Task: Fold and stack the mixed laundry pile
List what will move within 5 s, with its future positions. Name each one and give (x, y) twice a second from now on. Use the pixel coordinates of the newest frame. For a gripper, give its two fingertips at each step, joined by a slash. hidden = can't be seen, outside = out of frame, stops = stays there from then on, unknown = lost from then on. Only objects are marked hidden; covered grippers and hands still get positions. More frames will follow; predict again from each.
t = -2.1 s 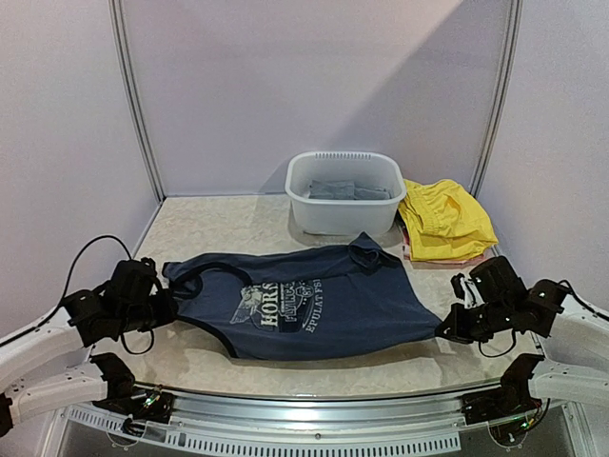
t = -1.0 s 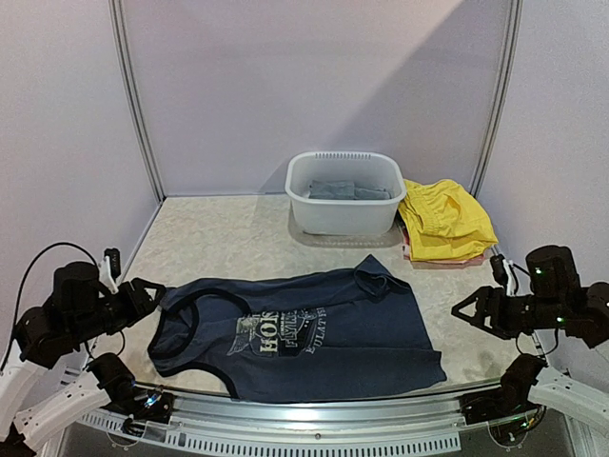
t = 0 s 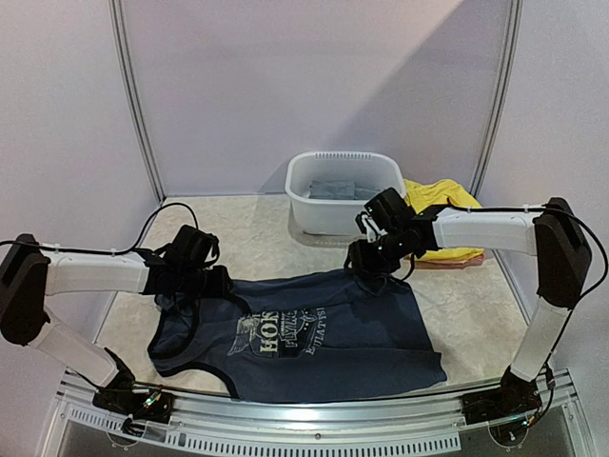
navy printed tank top: (299, 337) (299, 337) (299, 337) (299, 337) (299, 337) (299, 334) (299, 327) (299, 318) (298, 317) (297, 322) (297, 331)
robot's left gripper: (219, 286)/(232, 285) (226, 286)/(236, 285) (242, 292)/(254, 294) (238, 304)/(251, 307) (251, 312)/(251, 312) (256, 276)/(256, 276) (243, 253)/(243, 253) (238, 243)/(238, 243) (226, 235)/(250, 232) (246, 258)/(269, 261) (261, 298)/(281, 306)
robot's right gripper: (345, 269)/(366, 268) (358, 292)/(375, 288) (369, 298)/(383, 294) (375, 296)/(379, 295) (379, 298)/(380, 298) (379, 278)/(379, 278) (380, 248)/(381, 248) (382, 234)/(385, 235) (374, 231)/(392, 239) (357, 262)/(374, 263) (367, 303)/(385, 302)

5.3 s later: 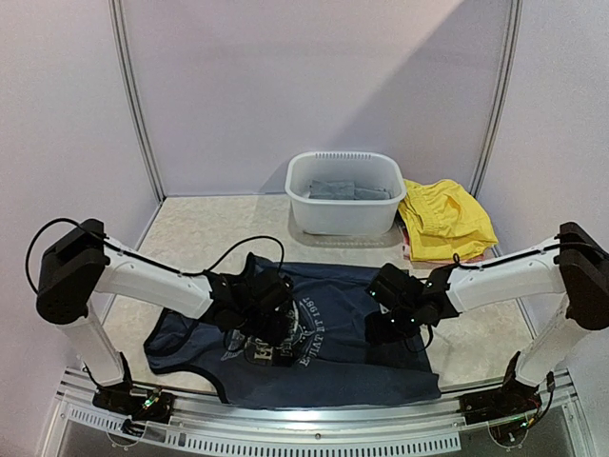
robot's left gripper: (267, 323)/(287, 333) (234, 304)/(257, 315) (178, 309)/(200, 309) (178, 311)/(194, 308) (182, 298)/(195, 295) (181, 290)/(192, 287) (179, 268)/(179, 268) (154, 273)/(175, 258) (201, 248)/(221, 244) (247, 250)/(266, 252) (251, 251)/(266, 253)
robot's right gripper: (367, 337)/(388, 333) (370, 298)/(396, 295) (350, 300)/(373, 297) (349, 300)/(371, 296) (347, 301)/(369, 297) (347, 300)/(368, 297) (347, 299)/(368, 296) (348, 299)/(369, 296) (365, 285)/(386, 283) (390, 290)/(413, 288) (396, 289)/(415, 288)

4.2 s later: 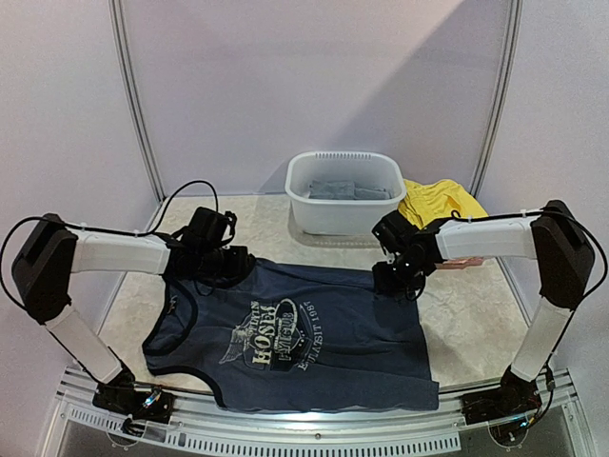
navy printed tank top: (297, 338) (297, 338) (297, 338) (297, 338) (297, 336) (299, 332) (301, 330) (301, 329) (300, 329) (293, 318) (292, 317)
robot's left gripper: (230, 260)/(250, 261) (252, 246)/(269, 249) (252, 254)/(264, 256) (257, 255)/(257, 255) (254, 252)/(254, 252) (249, 244)/(249, 244) (248, 241)/(253, 241) (254, 248)/(265, 250) (255, 252)/(255, 252) (248, 233)/(249, 233) (222, 235)/(245, 233)
robot's right gripper: (377, 288)/(399, 286) (394, 291)/(416, 290) (397, 288)/(413, 287) (399, 293)/(407, 292) (406, 268)/(407, 268) (408, 245)/(416, 245) (397, 236)/(415, 237) (389, 254)/(407, 255) (396, 257)/(415, 259) (390, 256)/(408, 258) (358, 248)/(370, 250)

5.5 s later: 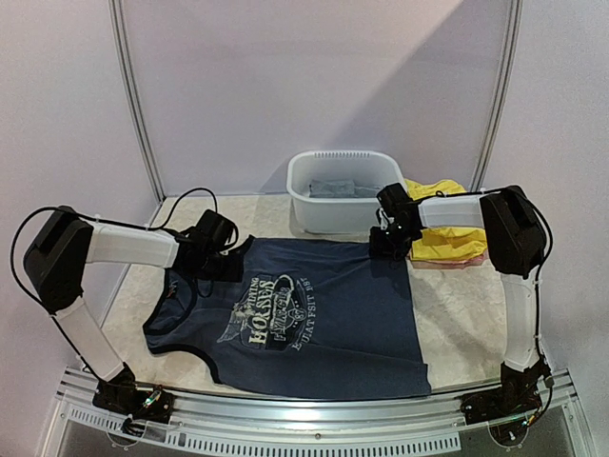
robot's left gripper: (222, 271)/(243, 272) (220, 280)/(241, 282) (212, 287)/(236, 293) (203, 308)/(225, 315) (205, 310)/(226, 317) (207, 321)/(225, 328) (196, 341)/(215, 348) (198, 378)/(213, 384) (213, 383)/(224, 387) (228, 371)/(228, 371) (247, 357)/(247, 357)
robot's right gripper: (372, 253)/(382, 254) (374, 251)/(386, 252) (367, 232)/(387, 234) (371, 249)/(392, 250) (339, 229)/(357, 231) (345, 218)/(363, 221) (328, 222)/(351, 223) (338, 253)/(363, 252) (353, 265)/(378, 264) (373, 294)/(402, 294) (401, 354)/(429, 354)

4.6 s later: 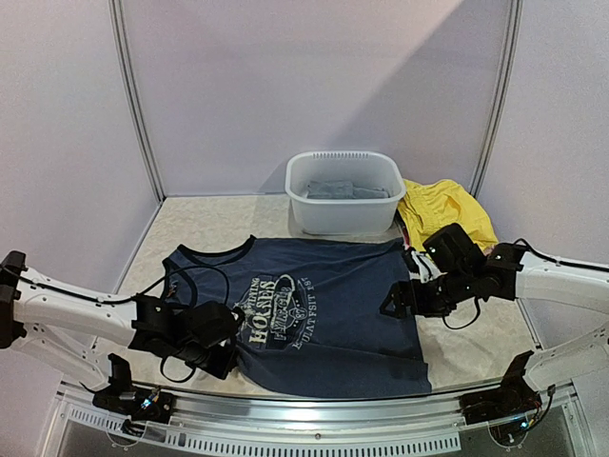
navy printed tank top: (293, 316) (294, 315) (294, 315) (293, 315) (291, 313) (289, 310) (287, 305) (285, 300) stops
robot's left gripper: (233, 365)/(233, 365) (248, 356)/(248, 356) (245, 356)/(245, 356) (237, 360)/(237, 360) (216, 373)/(216, 373) (205, 367)/(205, 367) (204, 358)/(204, 358) (209, 331)/(209, 331) (218, 319)/(218, 319) (218, 316)/(218, 316) (202, 312)/(221, 318)
robot's right gripper: (380, 311)/(411, 311) (410, 368)/(434, 368) (422, 391)/(439, 391) (419, 392)/(420, 392) (420, 388)/(421, 388) (417, 376)/(418, 377) (417, 362)/(418, 362) (413, 341)/(414, 341) (414, 330)/(415, 330) (412, 325)/(413, 325) (399, 314)/(420, 313)

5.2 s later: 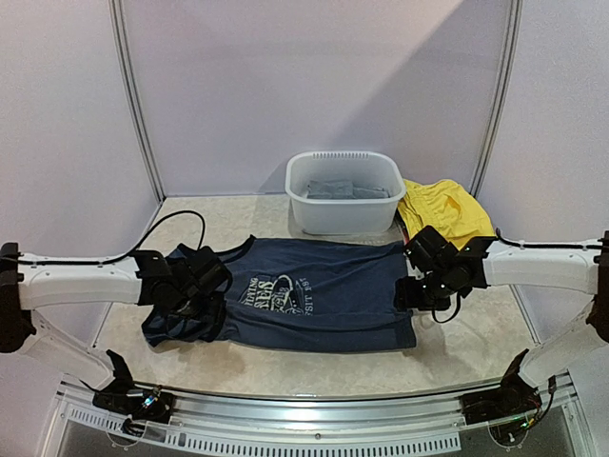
robot's left gripper: (193, 304)/(218, 310) (229, 310)/(241, 315) (229, 309)/(239, 313) (225, 310)/(236, 314) (188, 303)/(214, 307) (135, 321)/(161, 307) (143, 344)/(162, 330) (153, 344)/(164, 335) (160, 327)/(160, 327) (148, 338)/(161, 327) (148, 354)/(159, 342)
robot's right gripper: (395, 303)/(422, 302) (378, 313)/(390, 312) (375, 330)/(383, 329) (370, 319)/(378, 317) (371, 316)/(382, 314) (358, 306)/(370, 305) (352, 309)/(364, 307) (352, 303)/(364, 301) stops

